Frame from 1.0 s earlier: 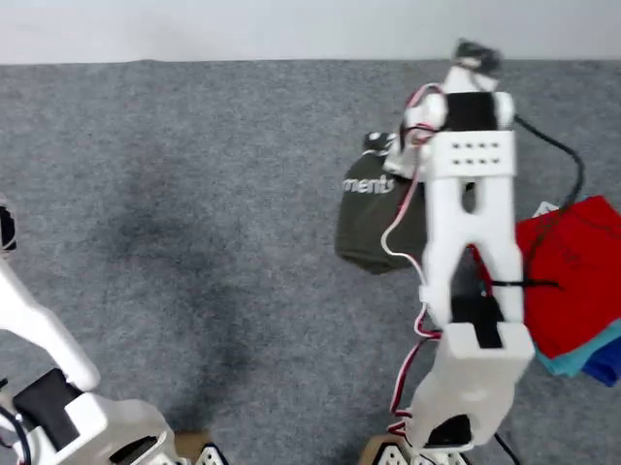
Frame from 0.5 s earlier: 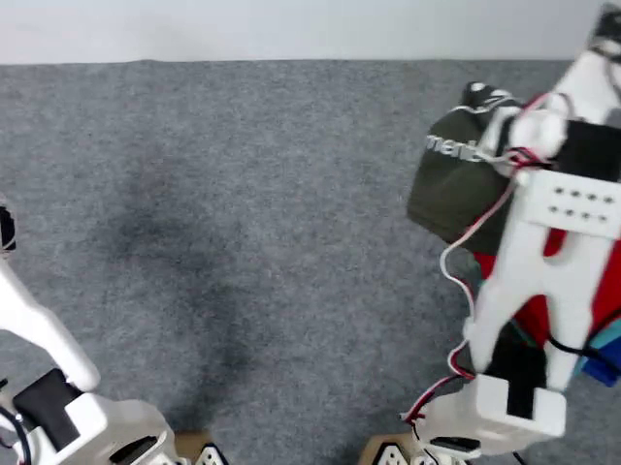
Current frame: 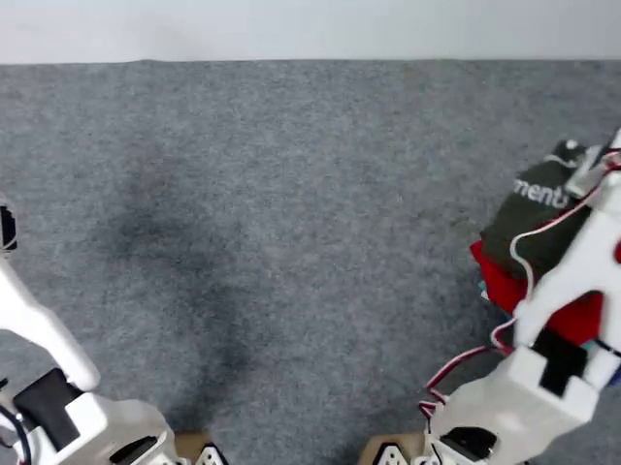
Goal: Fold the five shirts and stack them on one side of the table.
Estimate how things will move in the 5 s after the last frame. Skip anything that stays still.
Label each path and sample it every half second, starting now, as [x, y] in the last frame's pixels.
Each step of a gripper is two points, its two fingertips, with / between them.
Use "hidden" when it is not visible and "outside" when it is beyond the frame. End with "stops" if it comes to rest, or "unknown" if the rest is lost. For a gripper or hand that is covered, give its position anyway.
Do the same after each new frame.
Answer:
dark green folded shirt with white print: [550, 215] [558, 239] [563, 255] [561, 256] [562, 256] [561, 256] [565, 256] [572, 256] [574, 256] [567, 256] [560, 256]
right gripper: [565, 192]/[572, 200] [544, 194]/[563, 214] [502, 215]/[532, 237] [472, 225]/[506, 244] [541, 254]/[565, 275] [568, 265]/[589, 288] outside outside outside outside [581, 281]/[602, 302]

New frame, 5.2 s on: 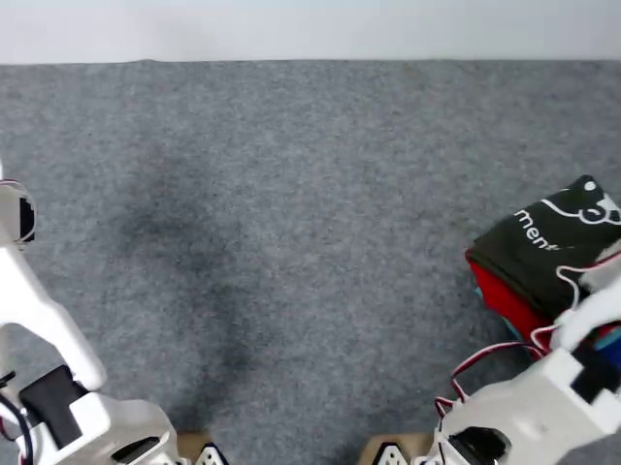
dark green folded shirt with white print: [557, 256] [555, 258] [567, 262] stops
left gripper: outside outside outside outside outside [17, 237]/[31, 237] [85, 262]/[99, 262] [128, 325]/[142, 325] [155, 357]/[167, 358] [168, 365]/[180, 367] [171, 370]/[182, 372]
right gripper: [581, 281]/[602, 302] [602, 281]/[617, 304] outside outside [585, 226]/[606, 247] [558, 227]/[580, 247] [507, 260]/[530, 274] [468, 331]/[485, 339] [437, 368]/[449, 368] [434, 375]/[447, 375] [434, 377]/[446, 377]

